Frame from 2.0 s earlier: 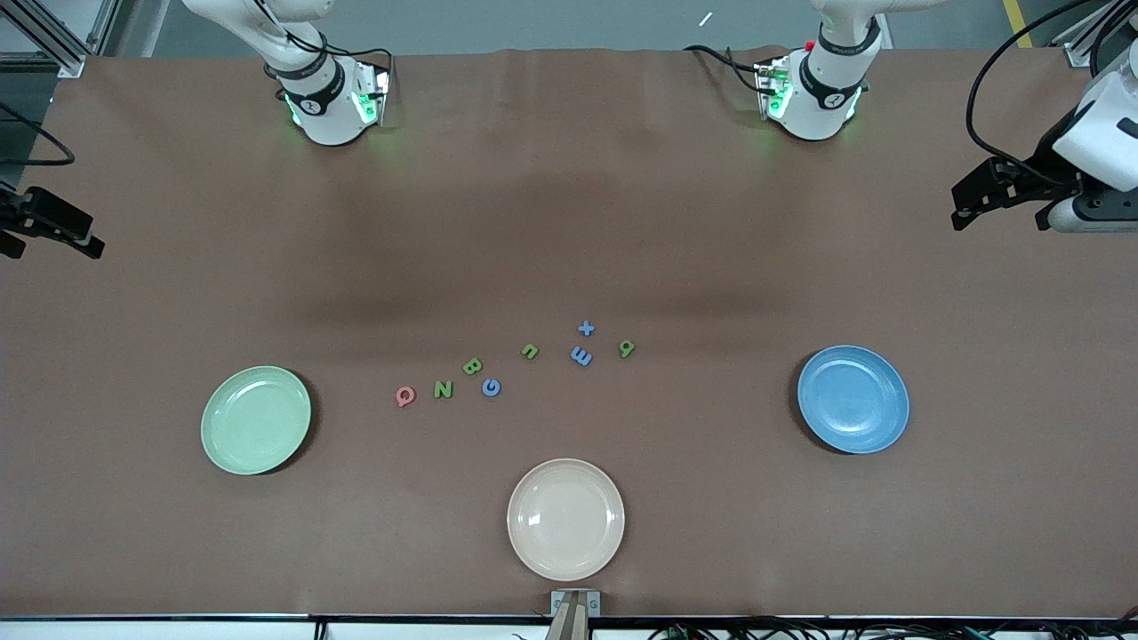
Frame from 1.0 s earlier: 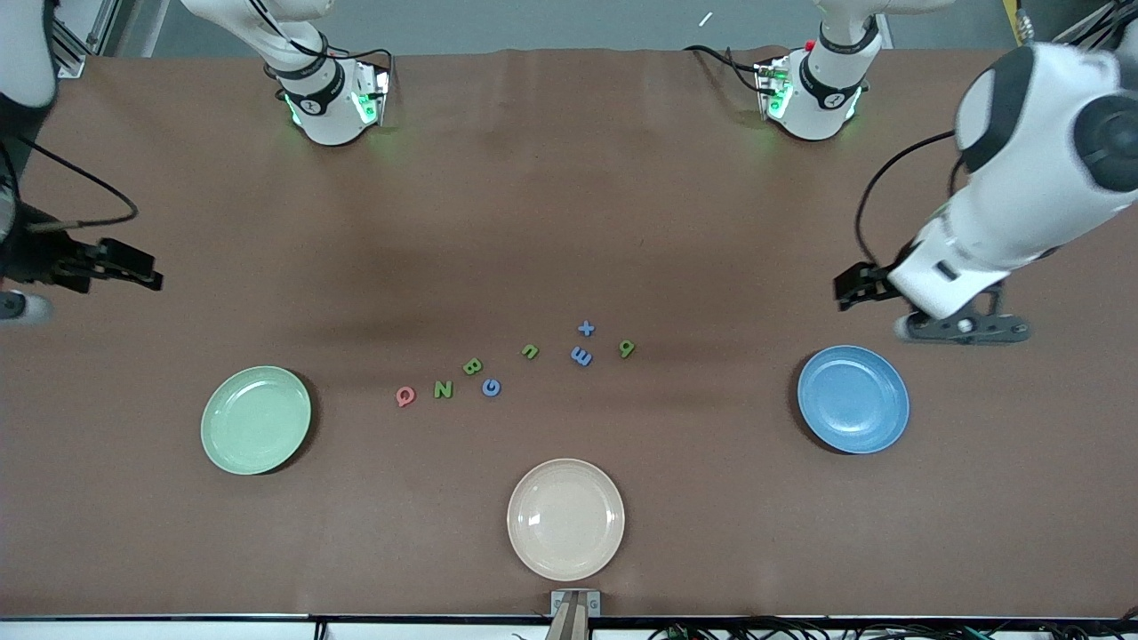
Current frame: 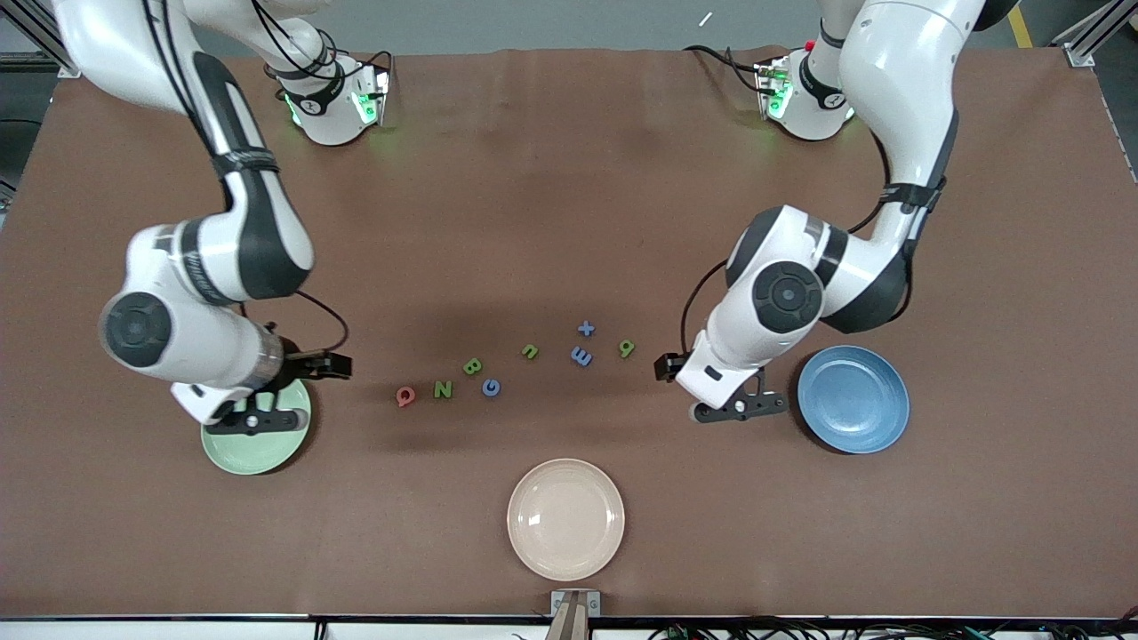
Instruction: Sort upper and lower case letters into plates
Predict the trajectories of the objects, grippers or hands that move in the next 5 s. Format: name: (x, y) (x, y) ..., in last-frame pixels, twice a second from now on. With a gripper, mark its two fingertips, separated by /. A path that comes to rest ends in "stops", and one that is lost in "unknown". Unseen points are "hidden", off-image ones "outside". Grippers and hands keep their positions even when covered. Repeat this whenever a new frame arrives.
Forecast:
red letter Q: (405, 396) (405, 396) (405, 396) (405, 396) (403, 399) (389, 411) (329, 433) (267, 435) (252, 430) stops
robot's left gripper: (670, 378)/(721, 371) (622, 369)/(665, 355) (615, 360)/(648, 342) (613, 358)/(637, 337) (620, 361)/(643, 341) (622, 359)/(641, 343) (625, 361)/(637, 350) (695, 410)/(709, 398) (792, 423)/(808, 413) (838, 416)/(855, 408) (825, 416)/(860, 398)
robot's right gripper: (293, 377)/(346, 373) (358, 394)/(406, 393) (373, 394)/(419, 393) (382, 391)/(424, 389) (393, 392)/(414, 391) (394, 394)/(411, 394) (316, 433)/(335, 431) (245, 431)/(265, 428) (245, 433)/(280, 425) (332, 431)/(368, 427) (413, 399)/(449, 400)

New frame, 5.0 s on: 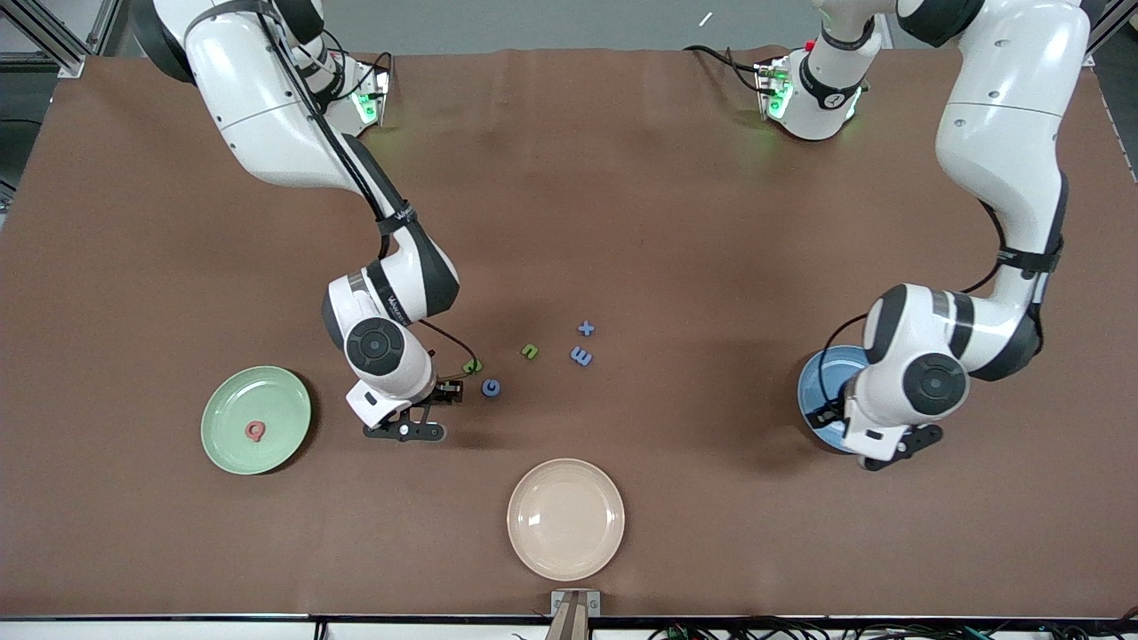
blue letter x: (585, 327) (585, 327) hidden hidden hidden hidden hidden hidden hidden hidden (866, 407)
robot's left gripper: (823, 416)/(859, 398) (674, 382)/(717, 363) (579, 333)/(609, 329) (568, 331)/(597, 329) (568, 331)/(592, 329) (590, 347)/(606, 345) (694, 372)/(713, 368) (826, 394)/(846, 390) (880, 392)/(899, 387) (864, 406)/(891, 400) (760, 399)/(810, 391)
robot's right gripper: (413, 398)/(449, 400) (420, 388)/(455, 391) (428, 388)/(459, 391) (436, 391)/(451, 392) (350, 424)/(367, 423) (258, 432)/(277, 428) (264, 417)/(293, 412) (288, 434)/(332, 426) (398, 387)/(439, 391) (450, 359)/(487, 371) (461, 358)/(486, 368)

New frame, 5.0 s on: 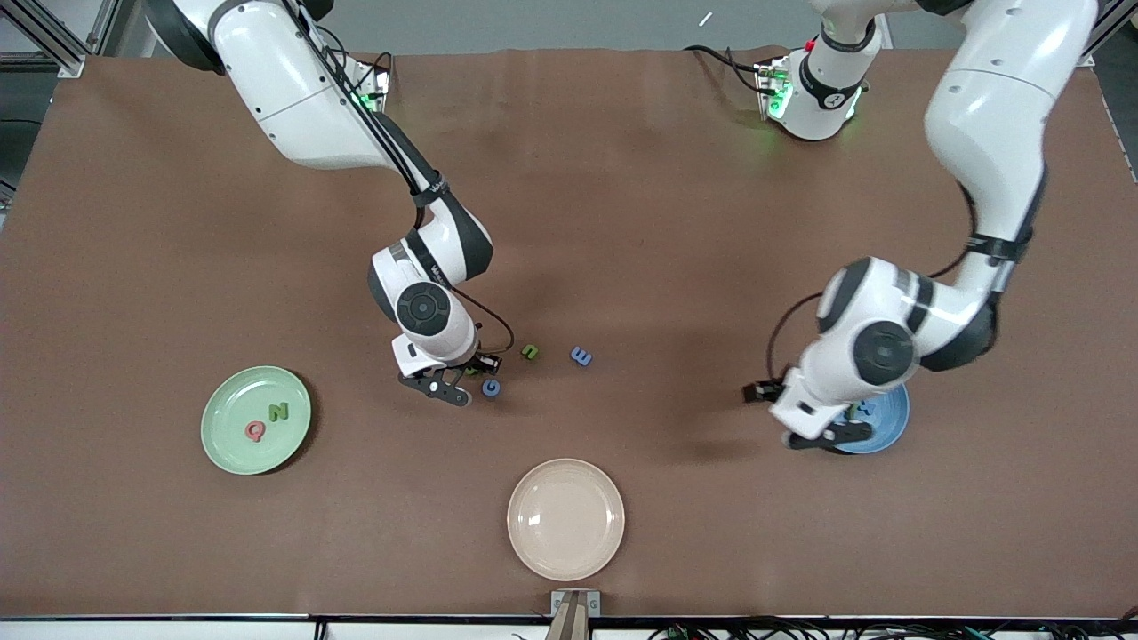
green letter B: (471, 366) (463, 374) (369, 411) (264, 428) hidden (272, 434) stops
blue letter m: (580, 356) (580, 356) hidden hidden hidden hidden hidden hidden (853, 391) hidden (853, 391)
robot's left gripper: (756, 398)/(806, 390) (620, 356)/(660, 349) (575, 362)/(603, 344) (569, 369)/(591, 349) (577, 368)/(589, 357) (610, 381)/(619, 372) (754, 427)/(765, 418) (836, 414)/(848, 407) (853, 406)/(873, 397) (751, 403)/(794, 380) (624, 371)/(658, 346)
robot's right gripper: (462, 359)/(485, 368) (461, 365)/(473, 369) (358, 405)/(373, 406) (254, 427)/(271, 425) (247, 433)/(292, 426) (345, 421)/(392, 423) (445, 388)/(487, 396) (465, 387)/(505, 398) (478, 391)/(499, 398) (481, 389)/(496, 394) (457, 395)/(473, 399)

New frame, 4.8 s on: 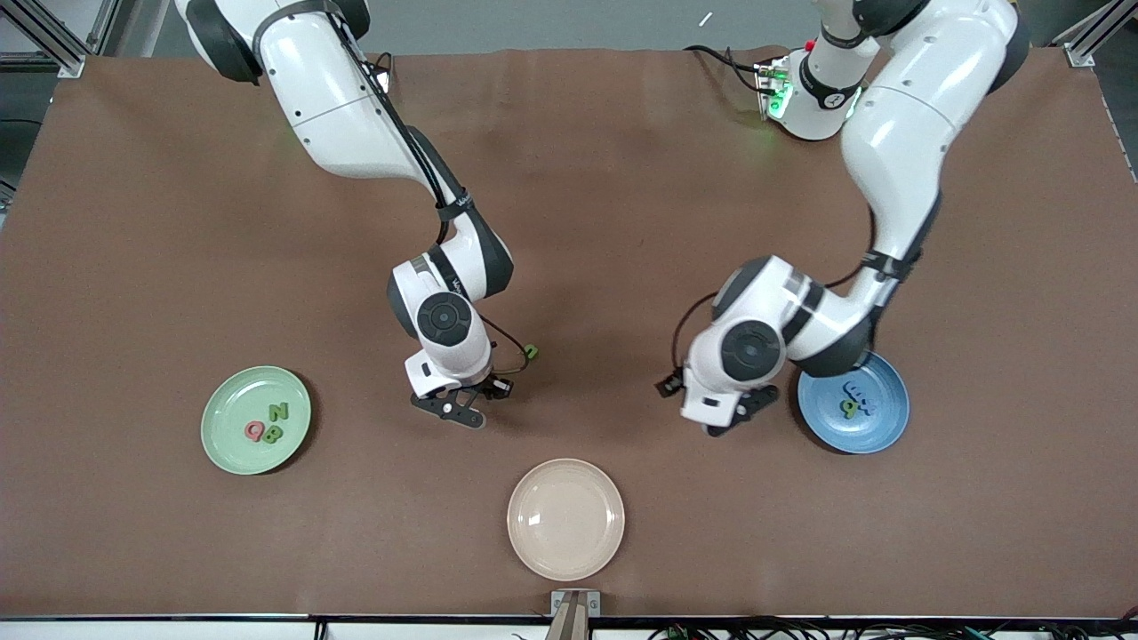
robot's left gripper: (672, 384)/(711, 359) (582, 360)/(611, 334) (534, 355)/(558, 331) (527, 365)/(548, 344) (522, 360)/(543, 340) (524, 359)/(542, 342) (526, 358)/(540, 344) (538, 357)/(548, 347) (580, 379)/(590, 367) (697, 401)/(710, 389) (817, 414)/(832, 406)
robot's right gripper: (475, 389)/(491, 394) (378, 422)/(395, 424) (249, 440)/(267, 437) (231, 410)/(247, 405) (215, 423)/(259, 407) (173, 445)/(230, 431) (104, 375)/(170, 370) (60, 297)/(131, 291) (35, 291)/(113, 286) (20, 269)/(101, 265) (16, 248)/(98, 243)

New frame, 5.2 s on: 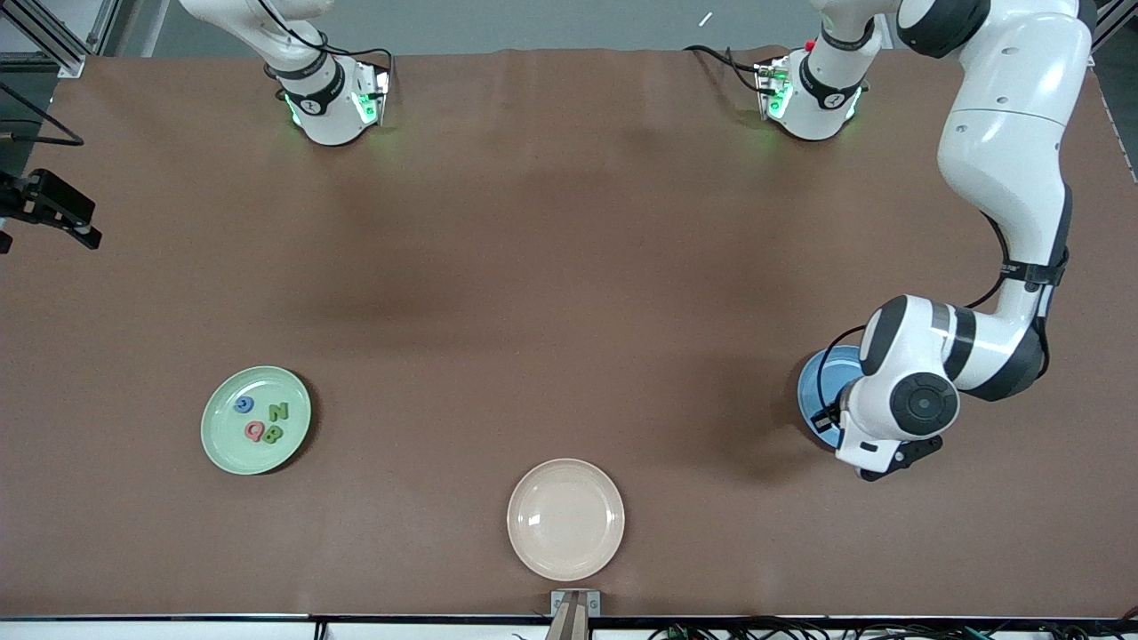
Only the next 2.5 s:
robot's left gripper: (831, 412)/(846, 404) (865, 416)/(913, 399) (923, 372)/(990, 349) (937, 283)/(1012, 265) (960, 241)/(1035, 230) (936, 224)/(1011, 217)
robot's right gripper: (14, 248)/(96, 244) (15, 249)/(97, 244) (27, 246)/(102, 247) (36, 243)/(109, 248) (36, 243)/(110, 248) (26, 243)/(101, 247)

